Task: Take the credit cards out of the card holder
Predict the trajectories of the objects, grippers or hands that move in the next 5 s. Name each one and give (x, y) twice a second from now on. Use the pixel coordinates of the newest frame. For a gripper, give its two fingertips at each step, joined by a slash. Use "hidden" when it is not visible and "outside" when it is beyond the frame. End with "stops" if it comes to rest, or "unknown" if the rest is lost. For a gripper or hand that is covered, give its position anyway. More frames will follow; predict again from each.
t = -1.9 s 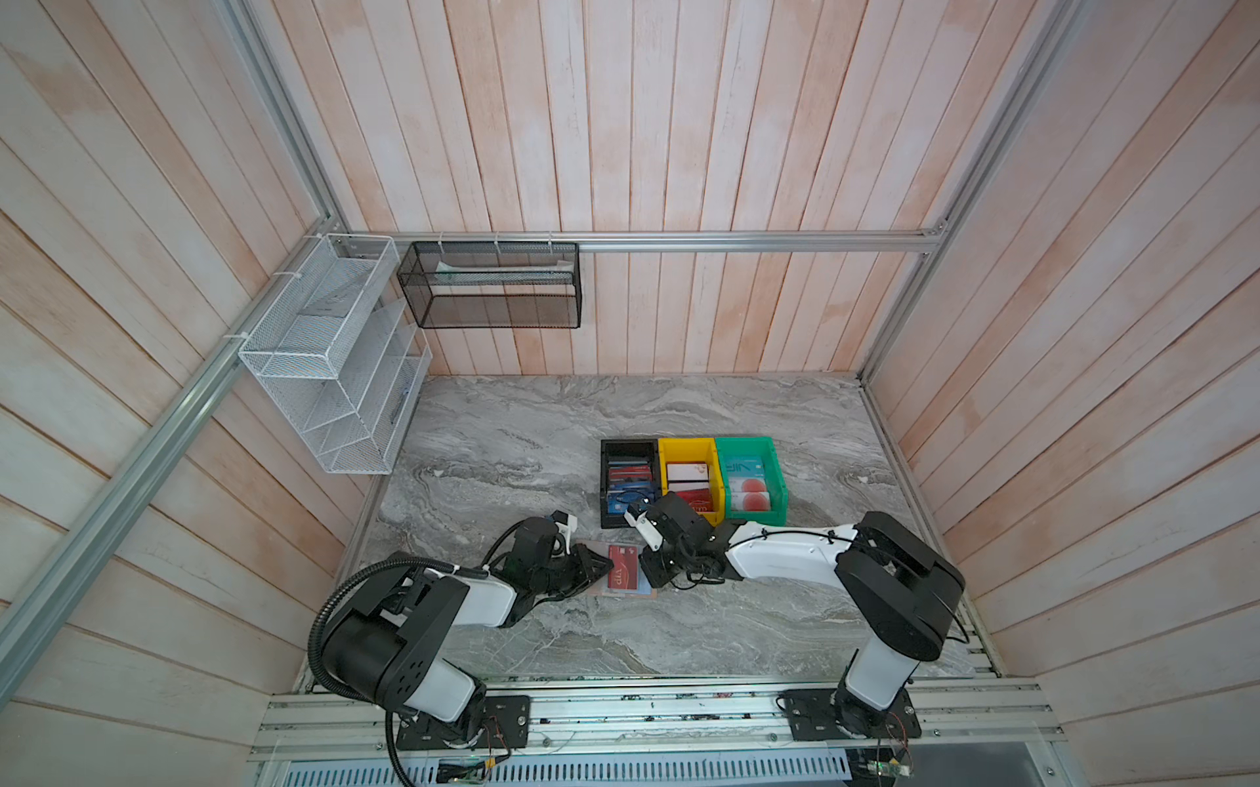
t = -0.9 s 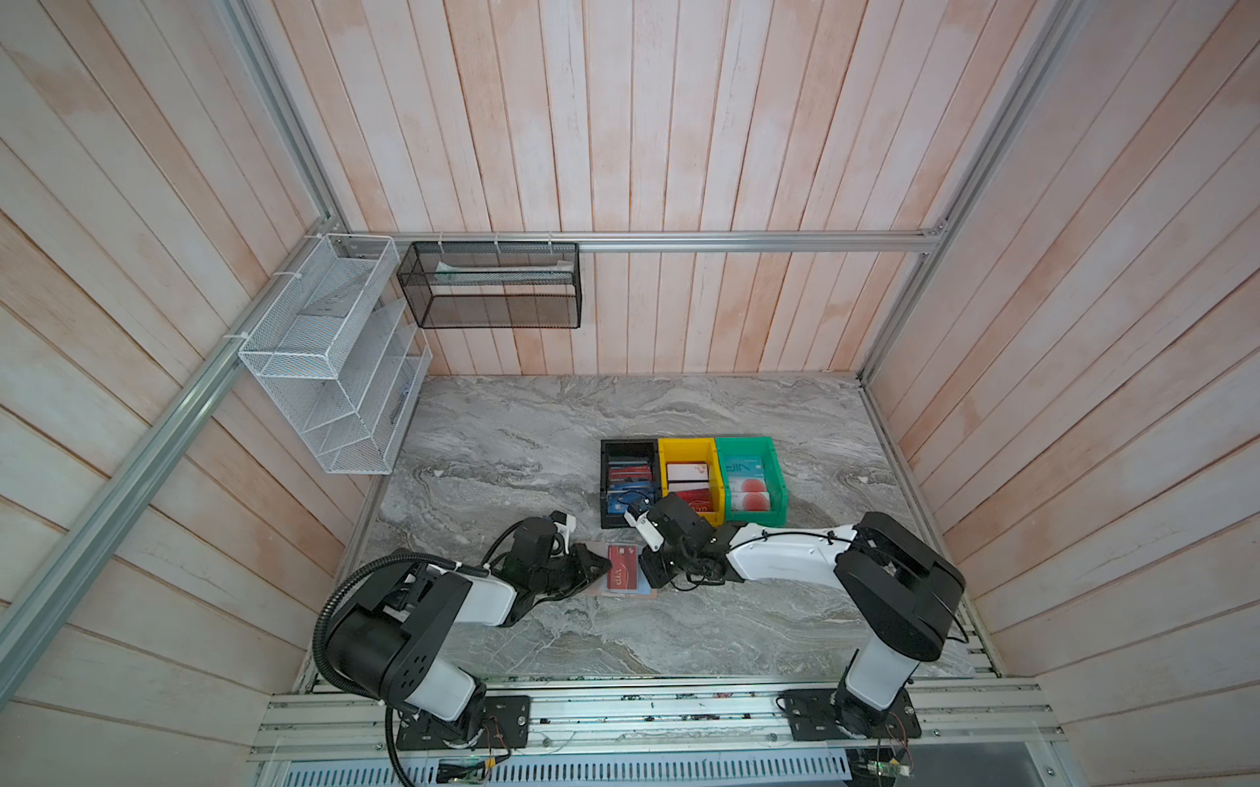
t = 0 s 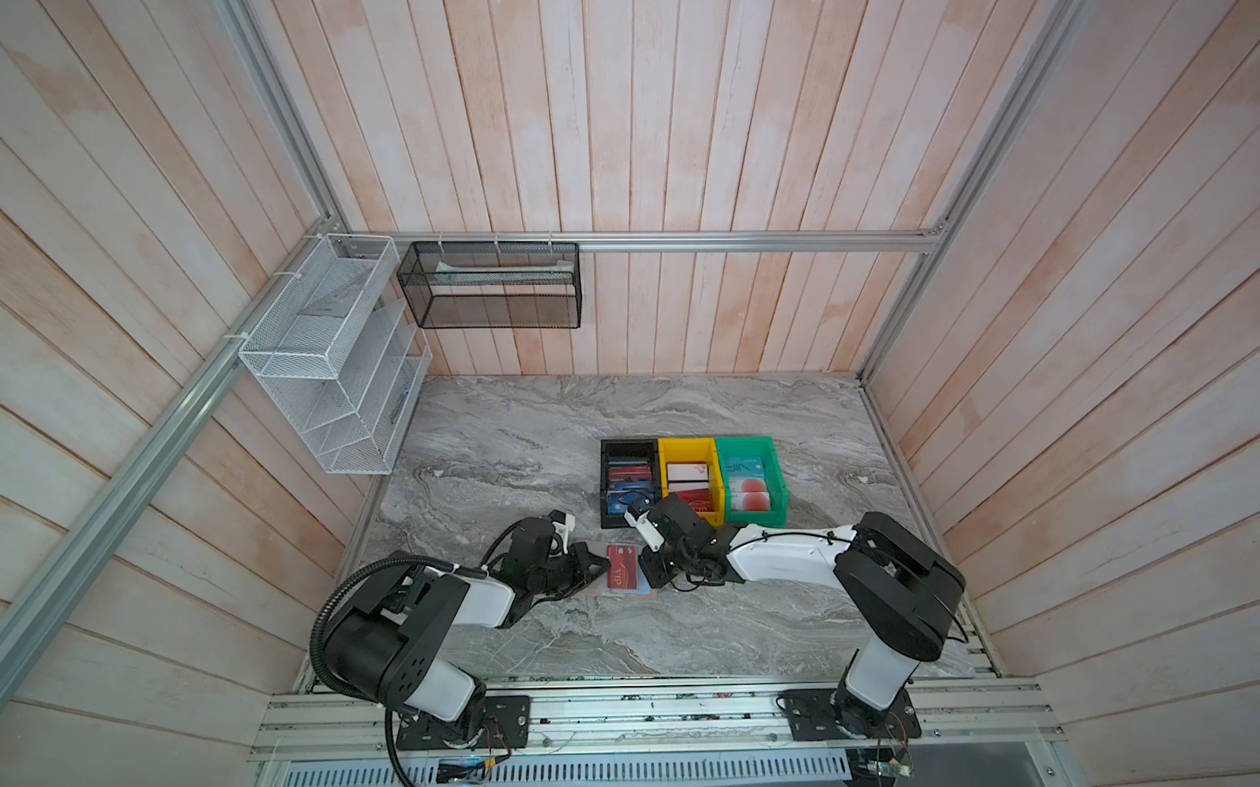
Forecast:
red credit card: (620, 567) (605, 562) (601, 558) (604, 545) (606, 537) (604, 533) (618, 531) (659, 488) (690, 465) (697, 475) (690, 486)
left gripper: (608, 563)/(608, 567) (594, 558)/(594, 562) (591, 554)/(590, 558) (594, 542)/(592, 547) (595, 535)/(593, 541) (593, 533)/(593, 537) (600, 539)/(596, 552) (606, 546)/(604, 555) stops
right gripper: (638, 559)/(644, 567) (636, 567)/(642, 574) (629, 565)/(634, 572) (621, 552)/(625, 562) (610, 541)/(614, 547) (612, 535)/(614, 539) (626, 529)/(628, 533) (667, 487)/(669, 491) (699, 467)/(701, 472) (707, 482)/(710, 487) (700, 494)/(703, 498)

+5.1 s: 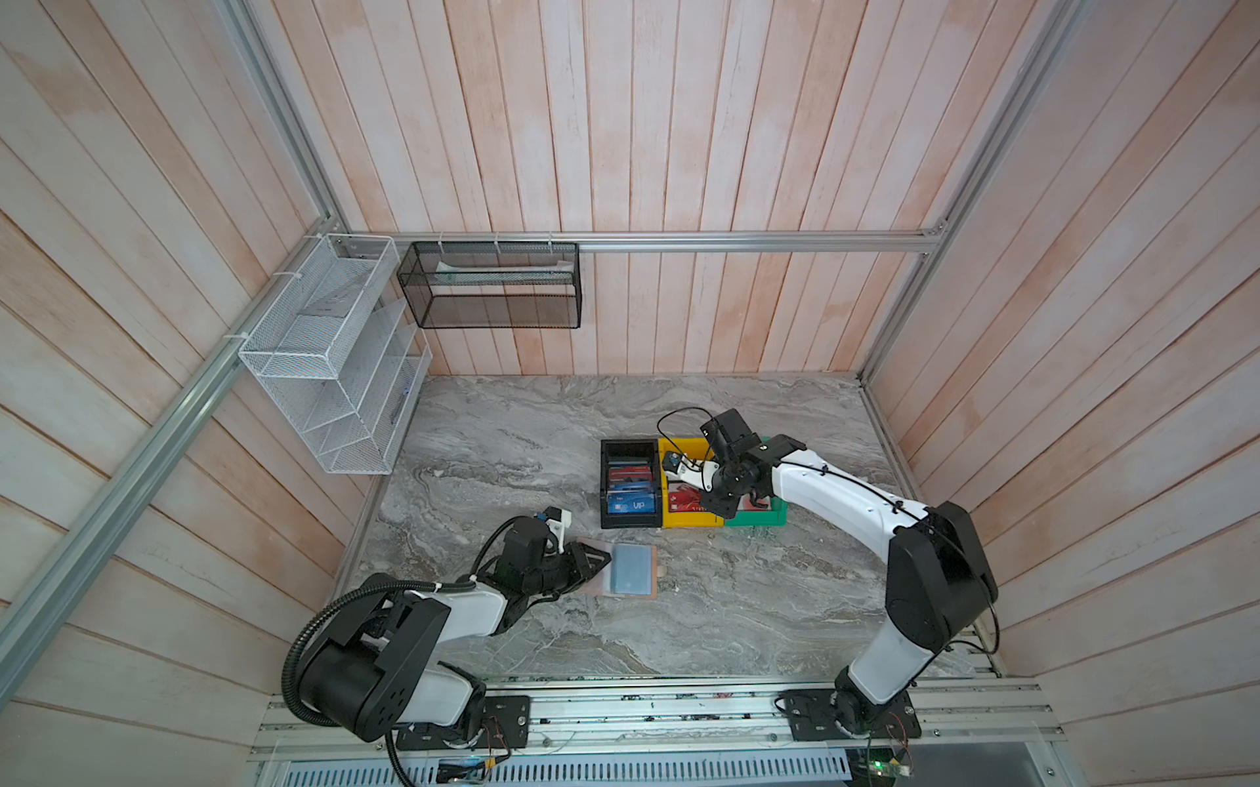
right gripper: (699, 494)/(703, 498) (689, 504)/(693, 508) (689, 504)/(693, 508) (689, 502)/(695, 508) (687, 502)/(695, 508) (683, 488)/(691, 494) (672, 521)/(678, 527) (660, 554)/(665, 559) (647, 568)/(651, 574) (642, 571)/(646, 576) (629, 571)/(633, 576)

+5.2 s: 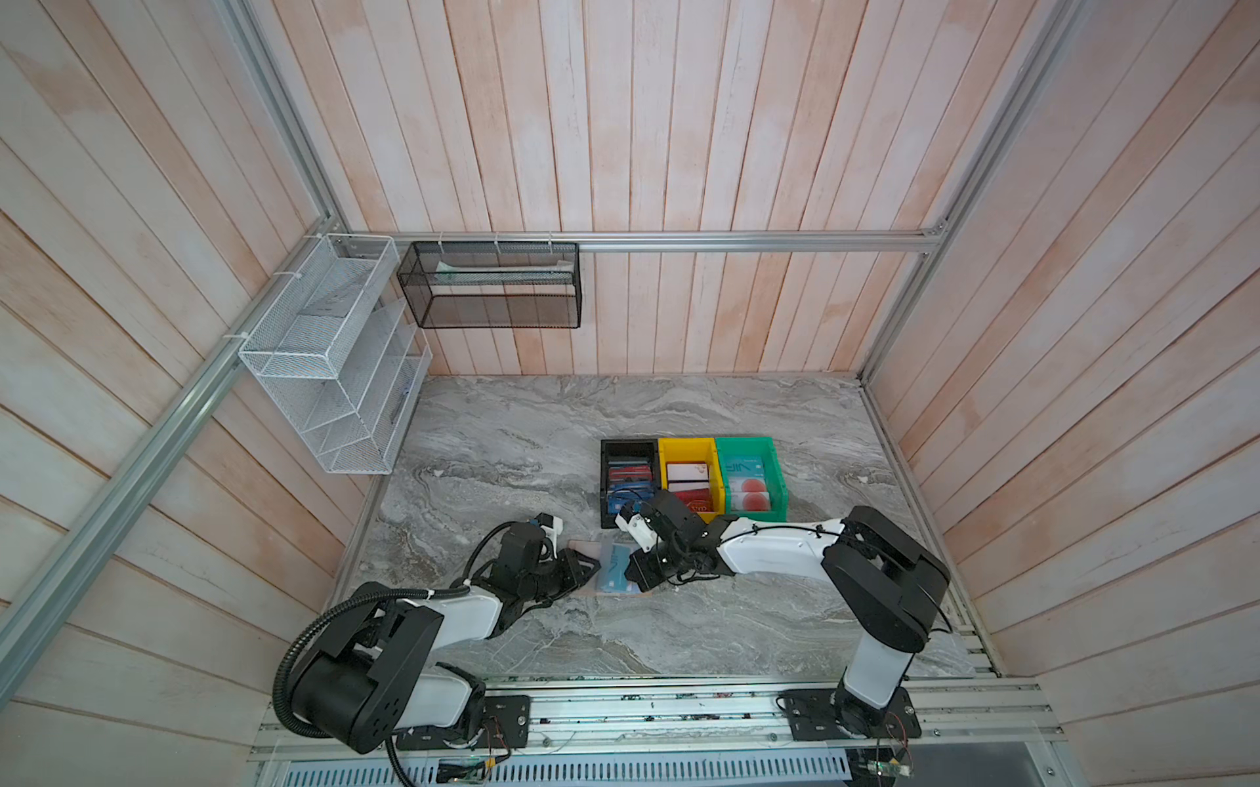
right gripper: (624, 571)/(628, 576) (618, 561)/(624, 569) (610, 563)/(618, 573) (597, 563)/(605, 570) (612, 557)/(620, 566) (633, 556)/(640, 567) stops

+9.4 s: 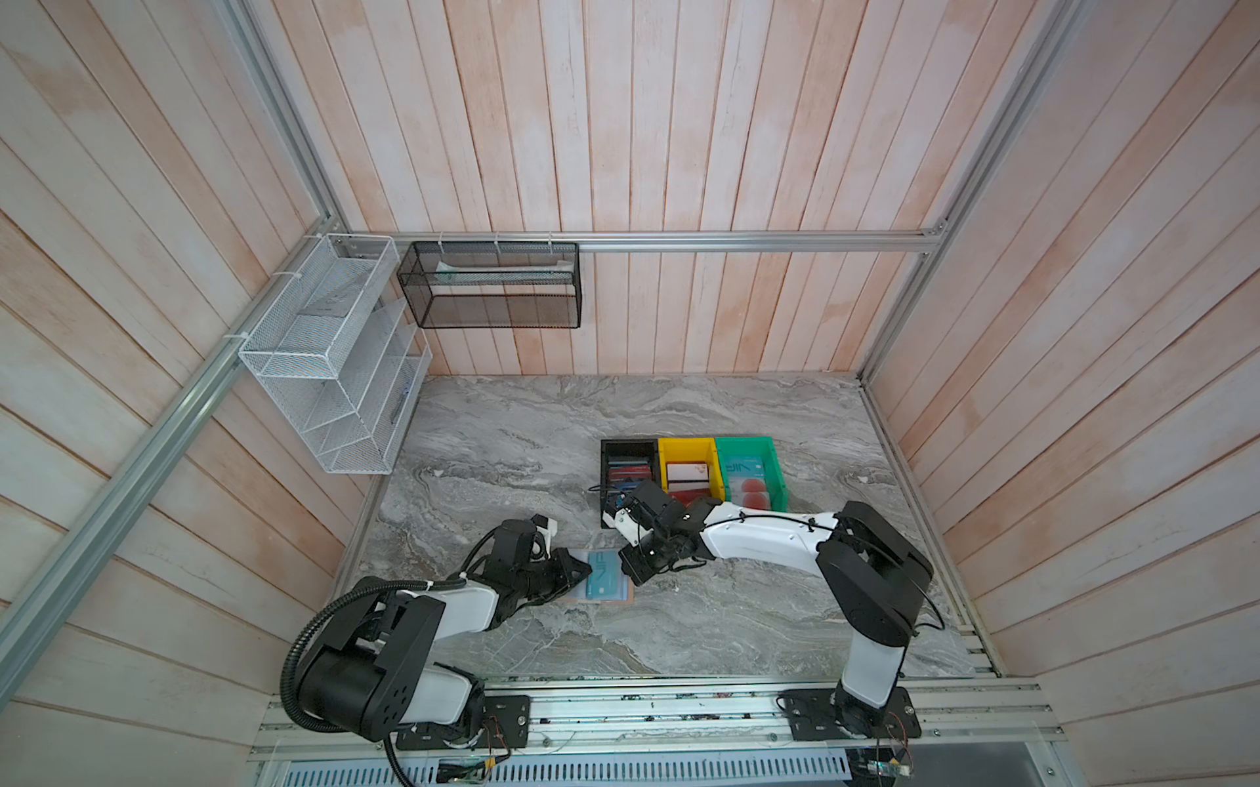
teal credit card: (604, 575) (604, 575) (603, 575) (602, 575) (591, 575) (579, 575) (587, 564) (595, 554) (602, 543) stops
left gripper: (593, 567)/(591, 573) (592, 567)/(591, 573) (591, 568)/(591, 573) (591, 569)/(591, 573) (579, 569)/(579, 573) (569, 567)/(569, 571) (577, 556)/(576, 561) (585, 546)/(583, 551) stops

